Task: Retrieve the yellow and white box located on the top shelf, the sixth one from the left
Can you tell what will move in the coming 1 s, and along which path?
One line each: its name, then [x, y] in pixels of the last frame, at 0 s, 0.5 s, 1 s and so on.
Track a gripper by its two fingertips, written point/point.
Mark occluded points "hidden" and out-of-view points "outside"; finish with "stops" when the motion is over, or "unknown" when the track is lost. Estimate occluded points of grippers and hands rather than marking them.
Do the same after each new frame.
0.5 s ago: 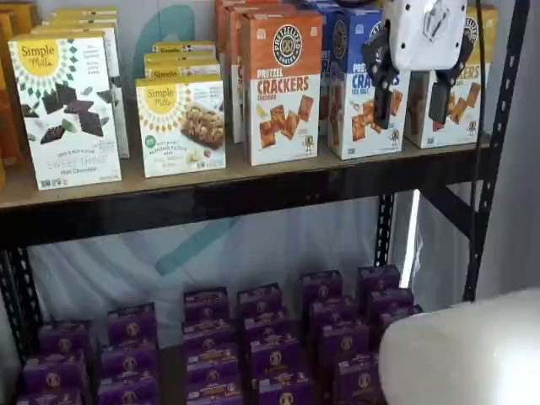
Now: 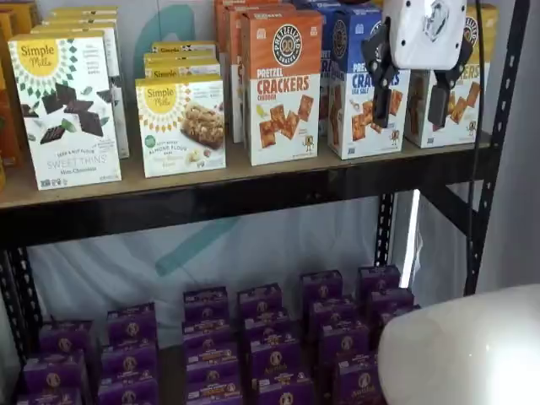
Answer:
robot gripper: [381, 126]/[436, 124] [394, 119]/[446, 113] [414, 93]/[463, 86]

